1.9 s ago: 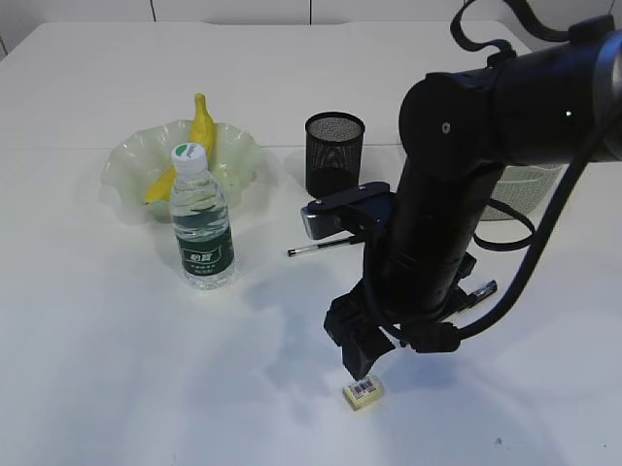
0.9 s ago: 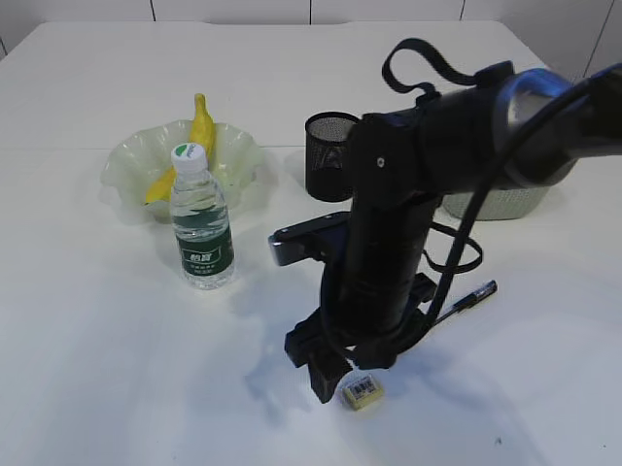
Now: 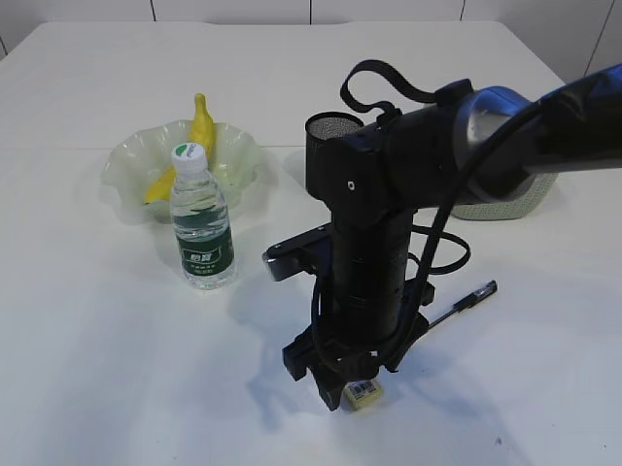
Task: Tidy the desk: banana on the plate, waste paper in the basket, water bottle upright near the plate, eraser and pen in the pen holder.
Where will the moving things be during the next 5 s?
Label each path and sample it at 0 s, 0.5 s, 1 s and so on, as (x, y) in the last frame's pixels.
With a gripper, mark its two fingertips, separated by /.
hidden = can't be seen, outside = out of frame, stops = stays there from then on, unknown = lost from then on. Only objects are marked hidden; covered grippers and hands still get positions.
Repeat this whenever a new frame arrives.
yellow eraser with barcode label: (363, 392) (363, 392) (363, 392) (363, 392) (363, 392) (363, 392) (363, 392) (363, 393) (357, 381) (347, 358) (336, 336)
robot's right gripper: (332, 404)/(382, 371) (337, 411)/(385, 378) (337, 417)/(385, 384) (334, 415)/(382, 382) (334, 415)/(382, 382) (335, 413)/(380, 383) (341, 410)/(380, 384) (344, 410)/(381, 385) (351, 404)/(373, 389) (352, 403)/(373, 389) (324, 355)/(345, 343)

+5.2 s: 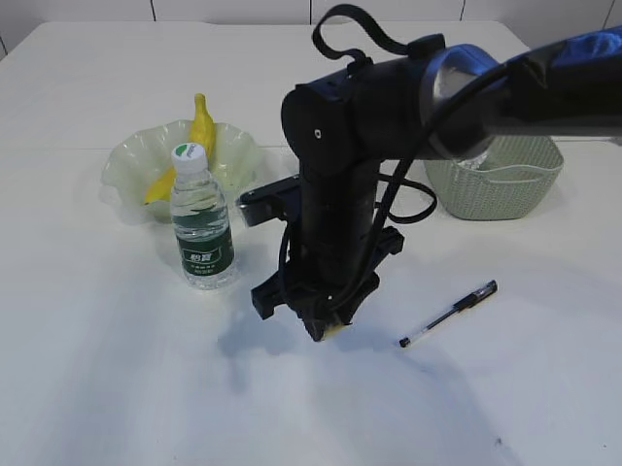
yellow eraser with barcode label: (330, 325) (308, 229) hidden hidden hidden hidden hidden hidden hidden hidden hidden
robot's right gripper: (316, 331)/(337, 319) (297, 230)/(318, 220) (285, 155)/(306, 146) (313, 120)/(333, 113) (331, 86)/(350, 81) (323, 95)/(341, 90) (331, 87)/(349, 83) (340, 102)/(357, 100) (336, 112)/(352, 110) (333, 115)/(349, 114) (334, 124)/(351, 122)

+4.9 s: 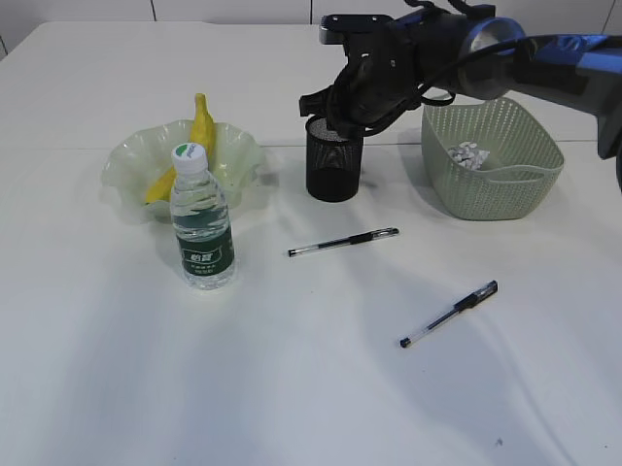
robot's right gripper: (335, 124)/(351, 122) (333, 122)/(350, 121) (328, 113)/(346, 112) (326, 110)/(346, 109) (325, 111)/(347, 109) (324, 111)/(348, 109) (326, 84)/(350, 83) (341, 53)/(368, 53) (360, 10)/(390, 12) outside outside

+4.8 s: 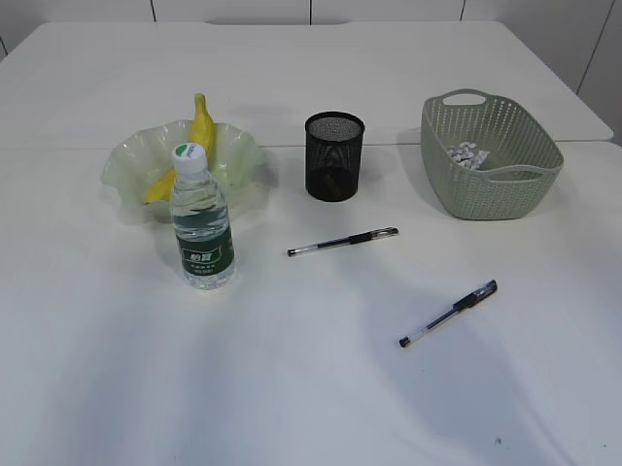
robot's right gripper: outside outside outside outside outside outside outside (523, 129)/(567, 126) (500, 151)/(541, 149) (500, 140)/(542, 144) (474, 199)/(510, 209)

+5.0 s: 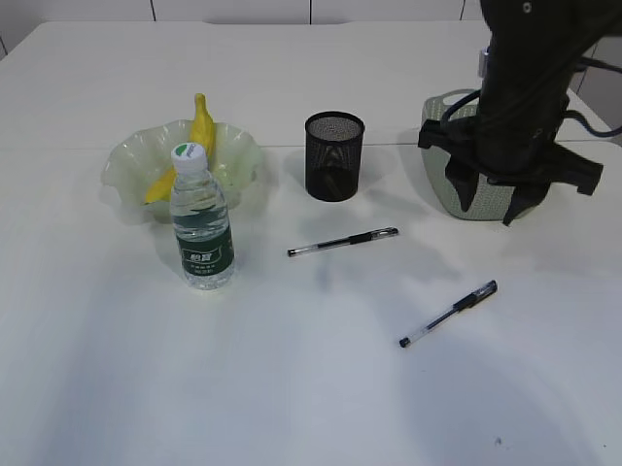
robot's right gripper: (471, 205)/(507, 215) (462, 234)/(497, 245) (455, 258)/(485, 272) (459, 276)/(481, 286) (480, 271)/(503, 279) (482, 270)/(505, 278) (487, 265)/(511, 273) (483, 269)/(506, 278) (465, 279)/(486, 289) (468, 273)/(489, 283) (448, 297)/(467, 308)

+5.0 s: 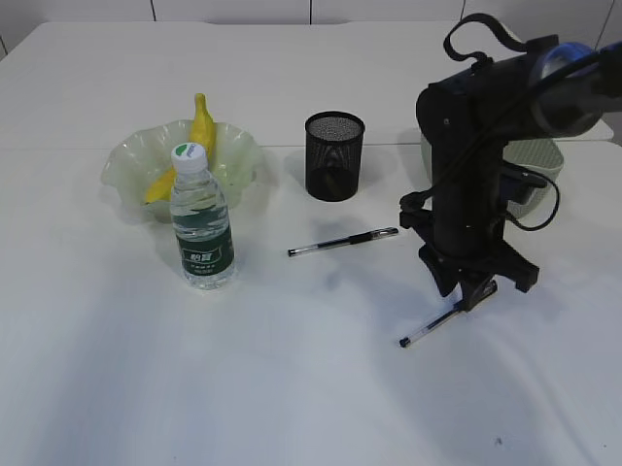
robot's right gripper: (451, 293)/(471, 305) (446, 296)/(465, 308) (459, 291)/(478, 303) (453, 289)/(470, 301) (452, 295)/(469, 308) (452, 294)/(469, 306) (453, 295)/(470, 308) (450, 299)/(467, 311) (452, 299)/(457, 303) (453, 300)/(457, 302) (446, 301)/(451, 303)

